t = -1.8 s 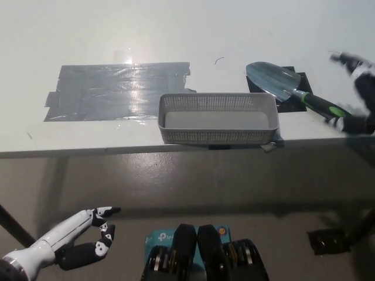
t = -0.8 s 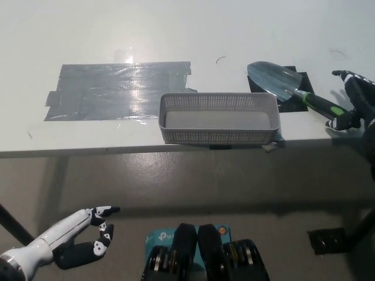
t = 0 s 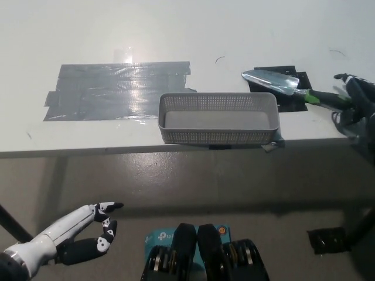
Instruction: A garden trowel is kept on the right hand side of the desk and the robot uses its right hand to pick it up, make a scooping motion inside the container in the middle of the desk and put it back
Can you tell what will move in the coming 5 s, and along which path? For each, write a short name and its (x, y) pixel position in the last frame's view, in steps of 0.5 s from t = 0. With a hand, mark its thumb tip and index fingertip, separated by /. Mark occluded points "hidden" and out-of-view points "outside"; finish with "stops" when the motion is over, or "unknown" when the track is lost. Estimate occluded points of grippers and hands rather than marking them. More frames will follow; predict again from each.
garden trowel with black and green handle: (299, 92) (300, 91) (300, 93) (294, 92) (297, 91) (296, 91) (298, 90) (301, 86) (303, 84) (305, 82) (309, 82)
left robot hand: (115, 221)/(124, 205) (116, 221)/(124, 204) (118, 220)/(127, 203) (120, 218)/(128, 201) (121, 214)/(130, 196) (123, 210)/(132, 193) (123, 205)/(132, 188) (120, 201)/(129, 185) (116, 201)/(125, 184) (112, 202)/(122, 185) (113, 207)/(123, 190)
right robot hand: (335, 118)/(334, 77) (316, 112)/(310, 77) (343, 113)/(341, 83) (318, 109)/(308, 82) (308, 104)/(300, 75) (309, 108)/(310, 85) (310, 107)/(308, 85) (308, 106)/(304, 82) (306, 106)/(304, 81) (305, 106)/(307, 81) (310, 105)/(311, 81)

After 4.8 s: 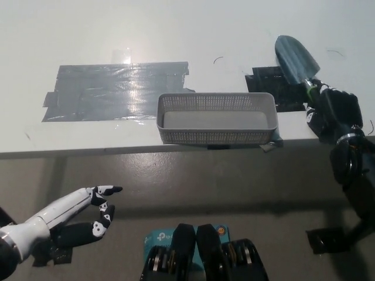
garden trowel with black and green handle: (309, 82) (313, 71) (334, 18) (314, 56) (306, 102) (315, 106) (287, 101) (278, 104) (283, 109) (254, 114) (244, 115)
left robot hand: (112, 205)/(122, 188) (114, 208)/(124, 191) (117, 208)/(127, 192) (118, 206)/(128, 189) (119, 202)/(129, 186) (118, 201)/(128, 184) (121, 197)/(130, 180) (125, 197)/(135, 181) (129, 189)/(139, 174) (132, 190)/(142, 175) (134, 191)/(144, 177)
right robot hand: (306, 105)/(311, 81) (319, 95)/(316, 70) (347, 39)/(339, 16) (339, 70)/(321, 49) (342, 111)/(316, 90) (356, 113)/(325, 96) (324, 101)/(299, 82) (313, 105)/(286, 89) (316, 109)/(297, 94) (279, 118)/(264, 104) (270, 120)/(254, 104)

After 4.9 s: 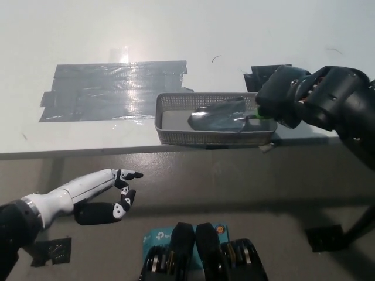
garden trowel with black and green handle: (248, 114) (224, 117) (233, 113) (241, 93) (274, 52) (311, 56) (323, 81) (319, 83) (318, 86) (317, 88) (312, 88)
left robot hand: (134, 190)/(143, 175) (137, 197)/(147, 183) (137, 205)/(146, 191) (137, 215)/(146, 201) (135, 217)/(144, 203) (130, 217)/(139, 203) (128, 216)/(137, 200) (124, 217)/(133, 202) (123, 219)/(131, 204) stops
right robot hand: (275, 119)/(258, 103) (253, 124)/(238, 106) (261, 123)/(250, 102) (261, 111)/(254, 93) (293, 76)/(288, 55) (327, 76)/(324, 58) (337, 99)/(334, 80) (332, 103)/(323, 75) (342, 104)/(332, 63) (344, 77)/(337, 32) (313, 120)/(316, 88)

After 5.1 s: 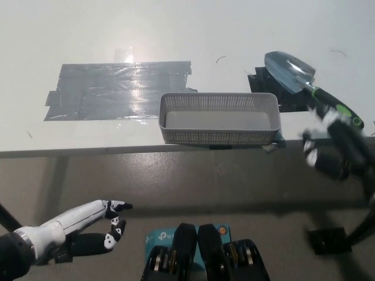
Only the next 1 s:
right robot hand: (306, 133)/(310, 104) (305, 163)/(299, 135) (299, 157)/(293, 126)

